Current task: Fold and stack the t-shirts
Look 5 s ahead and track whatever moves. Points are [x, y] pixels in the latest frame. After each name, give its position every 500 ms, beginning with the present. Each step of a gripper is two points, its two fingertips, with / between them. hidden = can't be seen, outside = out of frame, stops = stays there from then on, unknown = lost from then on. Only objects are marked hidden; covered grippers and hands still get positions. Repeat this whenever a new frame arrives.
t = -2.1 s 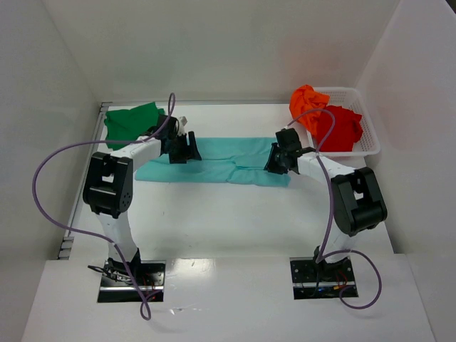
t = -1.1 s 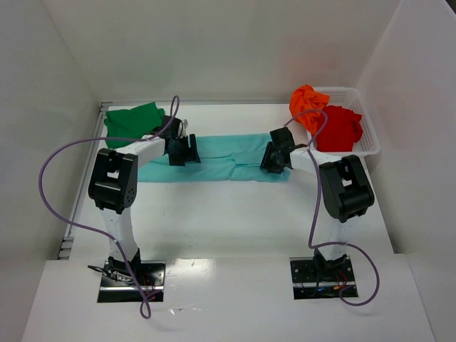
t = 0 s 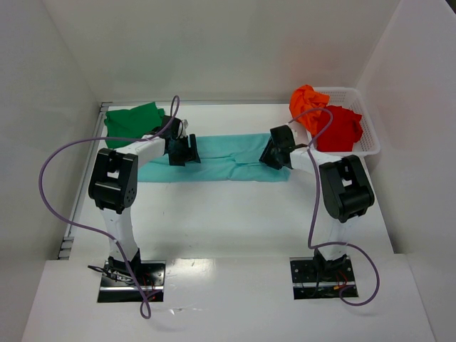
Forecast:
robot's left gripper: [185, 165]/[199, 162] [185, 165]/[199, 162] [185, 165]/[200, 162] [185, 164]/[200, 161] [188, 148]/[199, 147] [230, 145]/[230, 145] [239, 149]/[239, 149] [234, 148]/[234, 148] [207, 132]/[223, 133] [164, 129]/[183, 137] [153, 169]/[169, 165]
robot's right gripper: [260, 160]/[267, 164] [263, 161]/[263, 161] [258, 141]/[258, 141] [248, 126]/[259, 132] [262, 148]/[263, 148] [266, 151]/[266, 151] [264, 151]/[264, 151] [265, 151]/[265, 151] [267, 146]/[268, 147] [262, 114]/[270, 118] [260, 131]/[267, 134]

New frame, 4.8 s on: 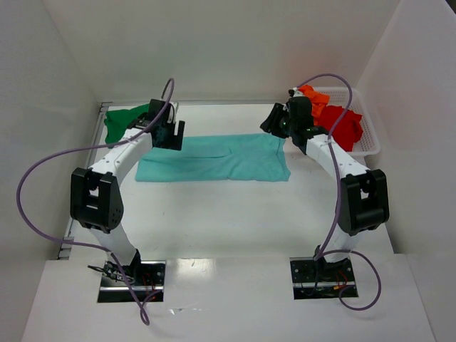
teal t-shirt: [215, 158] [215, 158] [215, 158] [215, 158] [215, 157] [215, 157] [215, 157] [215, 157] [217, 159] [225, 164] [230, 175]
robot's left gripper: [158, 144]/[178, 147] [150, 166]/[160, 161] [152, 168]/[155, 166] [147, 160]/[152, 157] [143, 158]/[155, 151] [143, 128]/[163, 125] [151, 136]/[167, 147] [149, 145]/[163, 158] [151, 147]/[164, 162] [171, 163]/[183, 180] [194, 198]/[207, 213]
robot's right gripper: [261, 125]/[269, 128] [260, 132]/[267, 135] [260, 134]/[267, 136] [261, 135]/[268, 138] [261, 135]/[269, 137] [259, 135]/[274, 140] [260, 131]/[279, 138] [263, 133]/[282, 141] [264, 134]/[283, 142] [268, 134]/[287, 142] [268, 140]/[287, 148]

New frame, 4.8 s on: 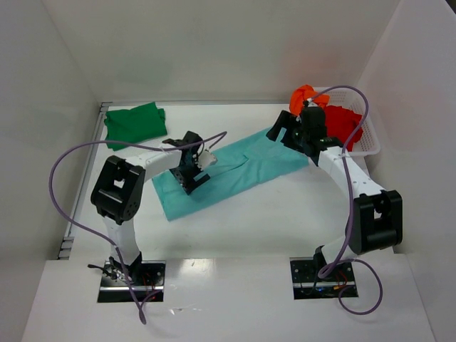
teal t-shirt: [229, 171] [233, 181] [236, 190] [234, 190] [231, 186] [231, 181] stops
robot's left gripper: [177, 177]/[189, 193] [200, 206]/[214, 219] [204, 217]/[221, 227] [205, 225]/[222, 232] [214, 219]/[231, 226] [217, 218]/[235, 224] [216, 202]/[235, 208] [205, 179]/[226, 182] [204, 204]/[224, 205] [214, 220]/[234, 223] [215, 222]/[234, 225]
robot's right gripper: [268, 134]/[287, 143] [267, 149]/[286, 157] [259, 157]/[278, 164] [248, 149]/[267, 155] [230, 137]/[248, 142] [217, 130]/[235, 134] [220, 121]/[238, 125] [240, 117]/[261, 121] [249, 181]/[268, 186] [244, 211]/[253, 212] [244, 230]/[255, 232]

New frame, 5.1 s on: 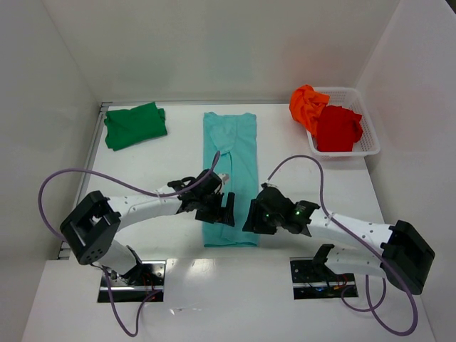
robot's left gripper: [215, 222]/[234, 225] [215, 226]/[234, 229] [219, 229]/[235, 231] [220, 228]/[234, 229] [221, 230]/[225, 230] [218, 230]/[222, 229] [215, 229]/[218, 228] [207, 225]/[211, 224] [222, 230]/[225, 230] [206, 225]/[228, 224] [194, 232]/[216, 230]
robot's right gripper: [243, 229]/[253, 231] [250, 236]/[259, 237] [257, 239]/[257, 239] [260, 240]/[260, 240] [262, 243]/[262, 243] [259, 243]/[264, 245] [259, 243]/[266, 245] [257, 242]/[266, 245] [258, 241]/[267, 244] [255, 241]/[270, 245] [254, 241]/[268, 245]

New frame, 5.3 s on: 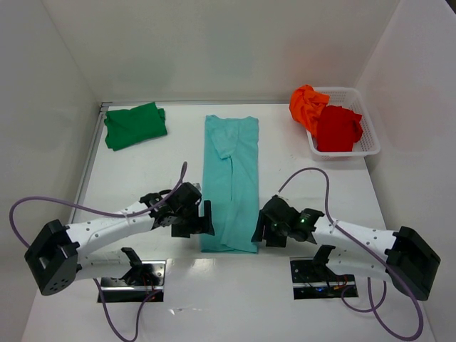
teal t-shirt: [231, 185] [231, 185] [231, 185] [231, 185] [231, 179] [232, 169] [233, 162] [234, 158] [233, 156] stops
robot's left gripper: [191, 236]/[213, 234] [193, 246]/[213, 243] [199, 246]/[211, 245] [204, 247]/[204, 247] [214, 230]/[214, 230] [212, 203]/[212, 203] [215, 179]/[215, 179] [212, 173]/[212, 173] [211, 165]/[211, 165] [209, 165]/[211, 164] [197, 153]/[214, 151]
robot's right gripper: [252, 240]/[266, 244] [251, 242]/[259, 244] [251, 244]/[253, 244] [253, 243]/[253, 243] [250, 233]/[250, 233] [254, 198]/[254, 198] [255, 173]/[255, 173] [253, 170]/[253, 170] [252, 160]/[252, 160] [251, 161]/[251, 161] [244, 148]/[260, 152]

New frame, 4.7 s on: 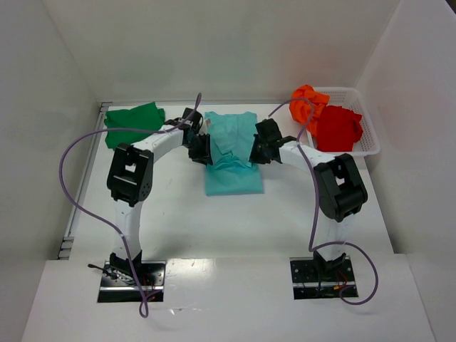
robot's left gripper: [208, 164]/[212, 164] [197, 151]/[214, 149] [209, 172]/[211, 171] [216, 175]/[216, 175] [214, 161]/[214, 161] [210, 151]/[213, 150] [193, 146]/[211, 142] [196, 189]/[214, 186] [203, 194]/[219, 190] [211, 193]/[213, 192] [207, 205]/[207, 205]
robot's right gripper: [251, 160]/[251, 160] [244, 146]/[261, 151] [254, 149]/[256, 149] [251, 158]/[252, 159] [249, 160]/[251, 160] [249, 158]/[250, 158] [249, 141]/[266, 144] [254, 183]/[271, 187] [252, 189]/[266, 192] [257, 191]/[259, 191] [251, 206]/[251, 206]

